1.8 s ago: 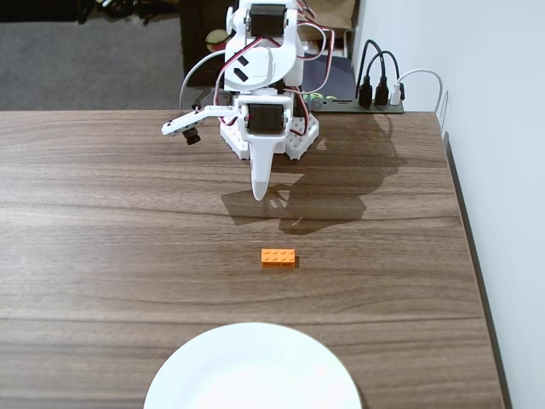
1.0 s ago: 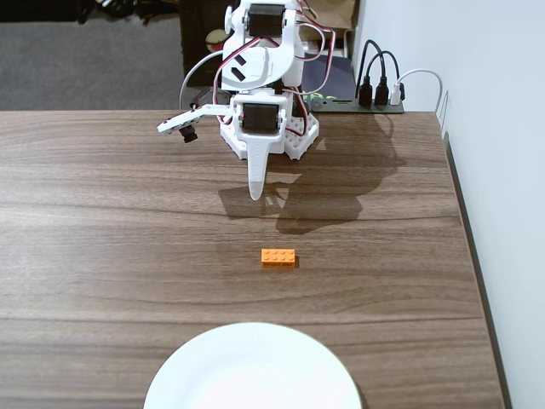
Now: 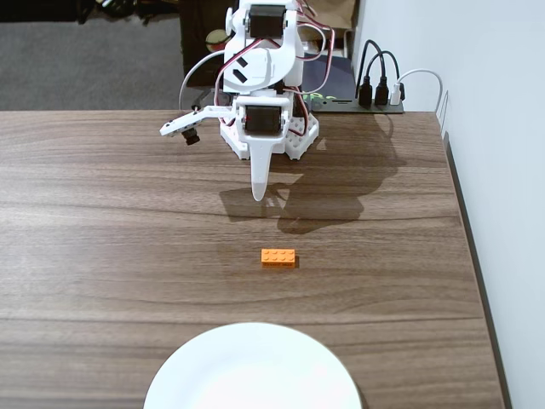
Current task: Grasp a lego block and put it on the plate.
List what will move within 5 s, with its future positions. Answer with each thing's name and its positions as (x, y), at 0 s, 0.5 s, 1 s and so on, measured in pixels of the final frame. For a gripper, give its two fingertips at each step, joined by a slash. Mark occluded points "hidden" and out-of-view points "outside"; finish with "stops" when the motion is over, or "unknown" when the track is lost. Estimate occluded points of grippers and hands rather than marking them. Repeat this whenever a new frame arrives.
gripper: (258, 200)/(258, 200) (258, 204)/(258, 204) (257, 208)/(257, 209) (258, 217)/(258, 217) (254, 220)/(254, 220) (260, 226)/(260, 226) (268, 237)/(265, 244) (271, 242)/(265, 257) (276, 248)/(268, 266) (278, 251)/(270, 270) (279, 255)/(276, 262)

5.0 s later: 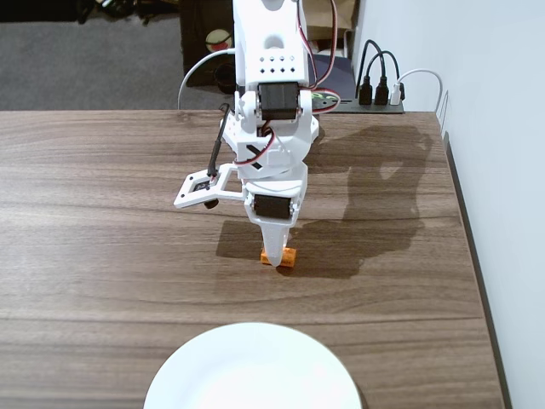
orange lego block: (278, 256) (270, 260) (261, 263) (253, 273) (247, 312) (242, 352) (243, 374) hidden hidden hidden hidden
gripper: (279, 255)/(276, 262) (279, 255)/(277, 261) (267, 253)/(265, 257) (249, 276)/(247, 278) (236, 313)/(234, 315) (244, 359)/(243, 361) (247, 386)/(245, 390) (247, 393)/(244, 398) (247, 392)/(242, 401) (251, 318)/(251, 319) (256, 261)/(256, 261)

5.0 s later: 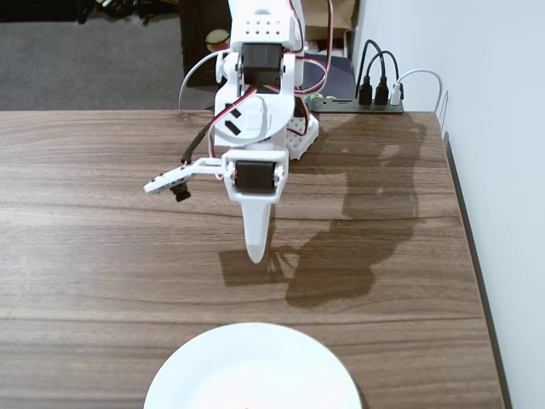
gripper: (256, 261)/(256, 261) (264, 229)/(264, 229) (269, 213)/(269, 213) (269, 203)/(269, 203) (264, 199)/(264, 199) stops

